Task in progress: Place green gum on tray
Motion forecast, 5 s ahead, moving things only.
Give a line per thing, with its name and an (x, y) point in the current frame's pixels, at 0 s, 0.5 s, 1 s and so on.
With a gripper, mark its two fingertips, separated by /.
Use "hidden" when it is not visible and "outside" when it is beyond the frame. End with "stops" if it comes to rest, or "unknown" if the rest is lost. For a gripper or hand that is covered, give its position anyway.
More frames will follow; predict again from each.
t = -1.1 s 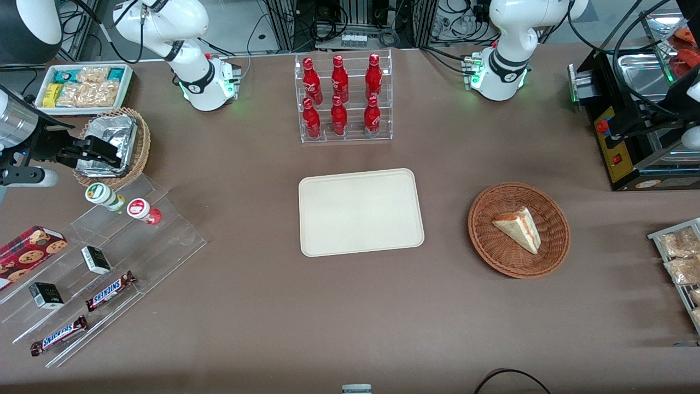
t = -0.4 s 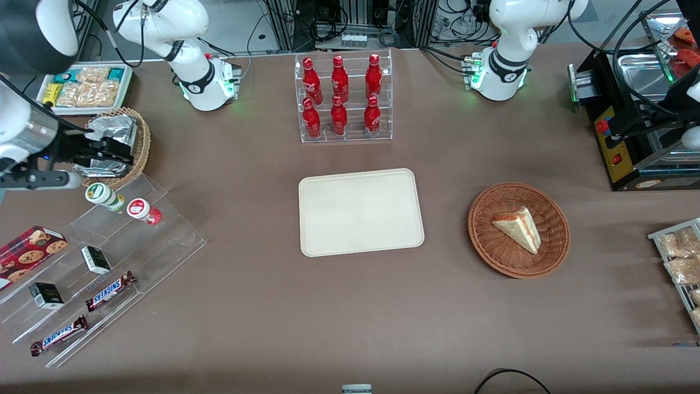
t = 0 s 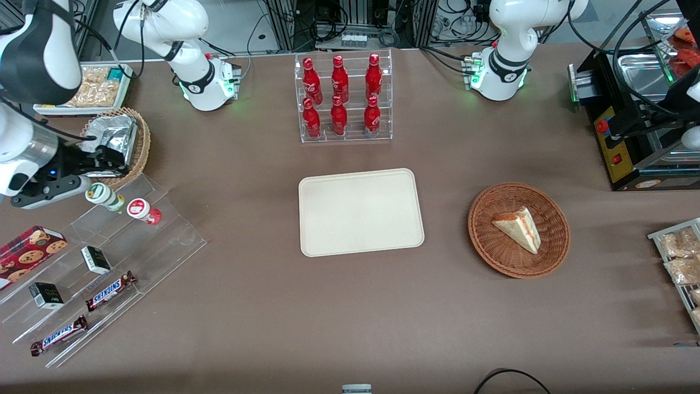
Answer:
green-lidded white gum bottle: (104, 196) (104, 196) (104, 196) (104, 196) (104, 196) (103, 196) (127, 187) (185, 163) (250, 146) (329, 149) (356, 166)
gripper: (89, 184)/(126, 172) (75, 190)/(107, 173) (75, 192)/(106, 176) (83, 197)/(113, 181) (87, 199)/(115, 183) (93, 199)/(111, 189) (84, 193)/(103, 182) (135, 161)/(156, 150) (239, 139)/(260, 133) (324, 141)/(344, 140) (351, 163)/(368, 163)

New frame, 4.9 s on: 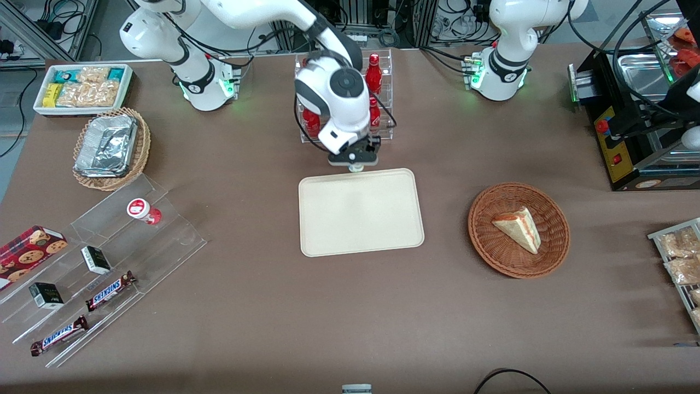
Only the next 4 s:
green-lidded white gum bottle: (355, 163) (359, 175) (362, 187) (361, 193) stops
gripper: (349, 158)/(367, 157) (354, 167)/(372, 167) (356, 181)/(373, 181) (353, 189)/(370, 189) (346, 196)/(371, 195) (333, 197)/(363, 196) (274, 168)/(310, 166) (177, 155)/(215, 154) (103, 159)/(140, 160)

